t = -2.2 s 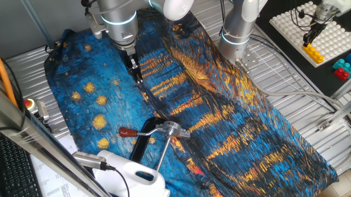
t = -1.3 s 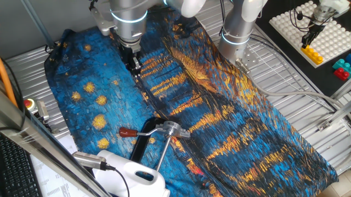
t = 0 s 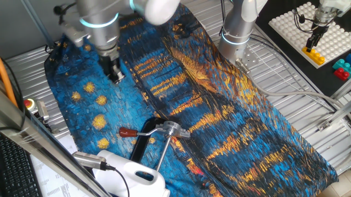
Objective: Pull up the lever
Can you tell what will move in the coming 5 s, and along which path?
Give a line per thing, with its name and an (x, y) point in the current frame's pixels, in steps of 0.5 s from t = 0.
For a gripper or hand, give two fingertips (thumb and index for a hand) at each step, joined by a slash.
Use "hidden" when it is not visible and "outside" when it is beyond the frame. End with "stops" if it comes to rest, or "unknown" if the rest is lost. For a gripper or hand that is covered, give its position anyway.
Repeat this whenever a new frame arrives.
gripper: (115, 85)/(115, 85) (108, 96)/(108, 96) (106, 103)/(106, 103) (104, 109)/(104, 109) (104, 110)/(104, 110) (105, 109)/(105, 109) (106, 110)/(106, 110) (108, 111)/(108, 111) (109, 111)/(109, 111) stops

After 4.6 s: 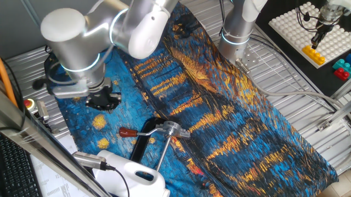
gripper: (110, 112)/(110, 112) (111, 112)/(111, 112) (112, 112)/(110, 114) (111, 113)/(111, 113) (112, 113)/(112, 113) (114, 112)/(114, 112) (114, 112)/(114, 112) (114, 113)/(114, 113) (120, 113)/(117, 117) (125, 119)/(122, 128) (129, 124)/(126, 132)

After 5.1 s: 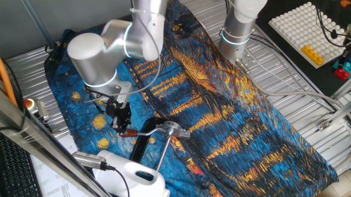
red toy brick: (342, 74) (342, 74) (342, 74) (342, 74) (342, 74) (342, 72) (338, 65) (331, 59) (323, 54) stops
gripper: (129, 125)/(126, 133) (130, 127)/(127, 135) (132, 129)/(129, 137) (134, 130)/(132, 138) (135, 131)/(132, 139) (134, 132)/(132, 138) (134, 132)/(132, 138) (133, 131)/(131, 137) (132, 130)/(130, 136) (131, 128)/(129, 134) (131, 126)/(129, 132)

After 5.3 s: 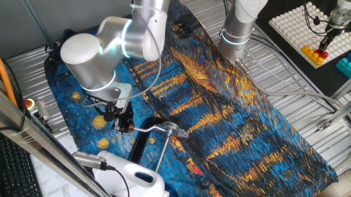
yellow toy brick: (313, 55) (313, 55) (313, 55) (313, 55) (313, 55) (313, 55) (313, 55) (313, 56) (317, 56) (321, 55) (320, 56)
red toy brick: (321, 54) (320, 54) (321, 54) (322, 55) (322, 56) (321, 57) (321, 57) (322, 57) (326, 57) (330, 56) (329, 56)
gripper: (131, 125)/(129, 131) (132, 123)/(130, 130) (133, 123)/(131, 129) (134, 122)/(132, 128) (134, 121)/(132, 128) (135, 118)/(130, 131) (131, 115)/(126, 128) (124, 112)/(120, 126) (117, 107)/(113, 120) (109, 112)/(106, 121) (109, 116)/(106, 124)

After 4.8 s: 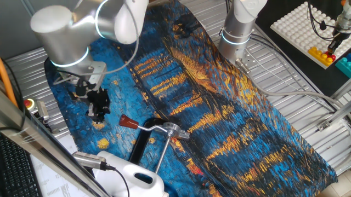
metal lever with red-brown handle: (148, 127) (148, 127) (148, 127) (148, 127) (148, 127) (148, 127) (148, 127) (150, 127) (153, 126) stops
teal toy brick: (345, 67) (345, 67) (345, 67) (345, 67) (345, 67) (345, 66) (344, 63) (341, 58) (338, 55) (336, 54) (333, 51)
gripper: (108, 114)/(105, 123) (110, 120)/(109, 125) (116, 120)/(115, 124) (117, 119)/(115, 123) (118, 120)/(116, 124) (120, 118)/(119, 122) (121, 118)/(119, 122) (122, 119)/(120, 123) (124, 121)/(123, 121) (125, 122)/(125, 122) (123, 118)/(121, 122)

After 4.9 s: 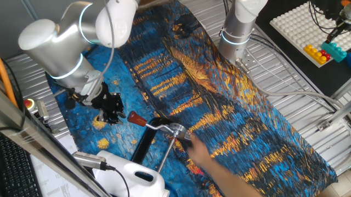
teal toy brick: (334, 51) (330, 50) (327, 48) (326, 48) (325, 49) stops
human hand: (192, 135)/(189, 147) (193, 136)/(193, 146) stops
gripper: (123, 120)/(122, 121) (121, 119)/(119, 124) (123, 117)/(121, 122) (124, 117)/(122, 121) (122, 118)/(120, 122) (123, 119)/(123, 121) (125, 118)/(124, 123) (127, 117)/(125, 122) (127, 117)/(125, 122) (130, 117)/(128, 121) (133, 119)/(133, 120)

